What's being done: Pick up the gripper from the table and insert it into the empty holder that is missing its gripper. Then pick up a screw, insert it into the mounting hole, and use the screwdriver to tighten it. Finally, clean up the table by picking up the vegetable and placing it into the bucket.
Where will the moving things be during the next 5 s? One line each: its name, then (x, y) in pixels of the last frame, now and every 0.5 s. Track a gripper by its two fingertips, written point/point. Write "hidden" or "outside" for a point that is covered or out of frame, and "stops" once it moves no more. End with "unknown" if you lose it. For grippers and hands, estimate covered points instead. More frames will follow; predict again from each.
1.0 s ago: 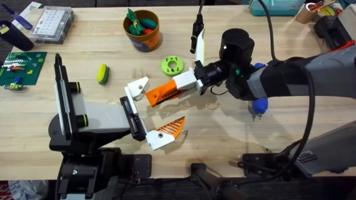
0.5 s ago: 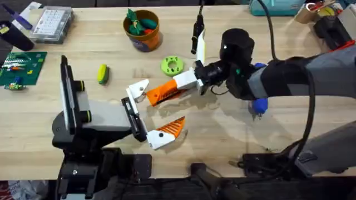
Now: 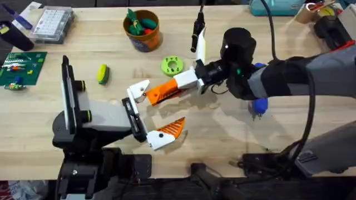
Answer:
orange gripper finger: (164, 94) (162, 92) (160, 91) (157, 90) (156, 89) (154, 89) (151, 89) (151, 89) (154, 92) stops
robot's left gripper: (170, 91)/(185, 119) (170, 91)/(185, 119) (170, 91)/(185, 119) (167, 88)/(183, 114) (166, 87)/(182, 112) (164, 86)/(181, 110) (166, 87)/(182, 112) (166, 87)/(182, 111) (170, 91)/(184, 118) stops
robot's right gripper: (162, 93)/(162, 93) (160, 90)/(160, 90) (159, 90)/(159, 90) (154, 89)/(154, 89) (153, 89)/(153, 89) (151, 87)/(151, 87) (145, 89)/(145, 89) (144, 87)/(146, 91) (140, 81)/(148, 96) (164, 74)/(166, 89) (163, 89)/(165, 96)

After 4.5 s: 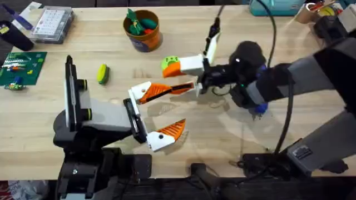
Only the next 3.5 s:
robot's left gripper: (171, 92)/(185, 120) (171, 92)/(185, 120) (171, 92)/(185, 120) (171, 92)/(185, 120) (169, 90)/(184, 117) (167, 87)/(183, 113) stops
robot's right gripper: (164, 74)/(166, 89) (163, 89)/(165, 96) (163, 86)/(164, 92) (163, 87)/(163, 87) (159, 85)/(159, 85) (156, 84)/(156, 84) stops

